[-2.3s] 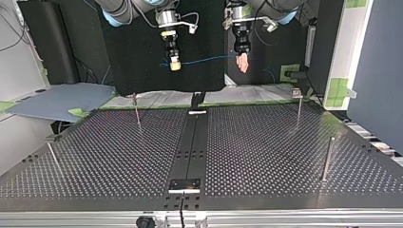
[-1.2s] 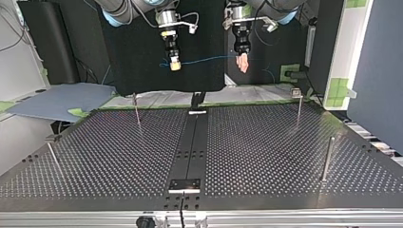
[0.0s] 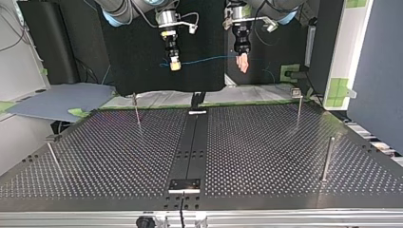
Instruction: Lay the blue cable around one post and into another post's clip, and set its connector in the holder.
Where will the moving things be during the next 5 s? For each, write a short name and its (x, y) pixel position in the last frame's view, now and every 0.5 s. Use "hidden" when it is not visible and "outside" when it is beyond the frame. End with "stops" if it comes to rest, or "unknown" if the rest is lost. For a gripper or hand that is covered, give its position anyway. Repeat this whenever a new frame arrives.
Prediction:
blue cable: (210, 59) (210, 59) (210, 58) (210, 58) (209, 56) (208, 56) (209, 59) (209, 74) (211, 85) (223, 91) (242, 95)
robot's left gripper: (242, 62) (242, 62) (242, 60) (241, 59) (241, 59) (241, 59) (244, 53) (253, 65) (259, 82) (274, 95) (297, 101)
robot's right gripper: (176, 66) (176, 66) (175, 66) (175, 67) (172, 63) (172, 63) (171, 69) (168, 84) (158, 98) (174, 100) (183, 106)

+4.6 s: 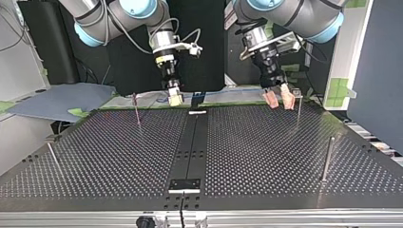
blue cable: (225, 92) (246, 96) (264, 108) (268, 118) (273, 127) (280, 133) (288, 139) (302, 143) (308, 154) (302, 157) (293, 158)
robot's left gripper: (278, 97) (303, 101) (351, 113) (349, 126) (347, 135) (364, 146) (375, 157) (401, 168) (399, 166) (363, 165) (355, 159)
robot's right gripper: (176, 100) (184, 108) (195, 118) (202, 127) (207, 133) (215, 132) (223, 138) (237, 143) (241, 156) (224, 161) (207, 150)

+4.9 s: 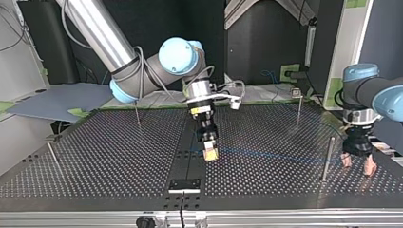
blue cable: (295, 158) (284, 156) (274, 153) (264, 150) (258, 143) (255, 135) (252, 124) (249, 117) (249, 123) (250, 125) (251, 118)
robot's left gripper: (357, 161) (346, 157) (340, 157) stops
robot's right gripper: (211, 152) (189, 145) (164, 137) (147, 126) (132, 114) (126, 100) (122, 82) (113, 69) (100, 82) (100, 83) (109, 87)

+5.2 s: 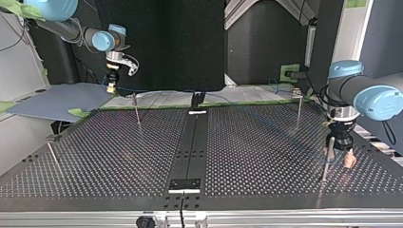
blue cable: (252, 115) (255, 109) (256, 104) (257, 104) (256, 107) (256, 108) (256, 108) (256, 107) stops
robot's left gripper: (339, 154) (338, 153) (337, 152) (336, 152) (336, 151) (329, 151) (331, 150) (330, 143) (327, 139) (328, 133) (329, 133)
robot's right gripper: (112, 88) (114, 91) (120, 91) (121, 90) (116, 90) stops

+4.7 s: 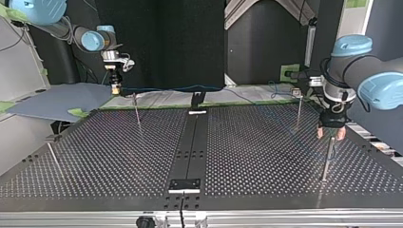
robot's left gripper: (330, 130) (327, 130) (327, 121) (329, 121) (328, 119) (333, 117) (338, 117) (343, 116) (345, 119) (349, 130) (355, 139)

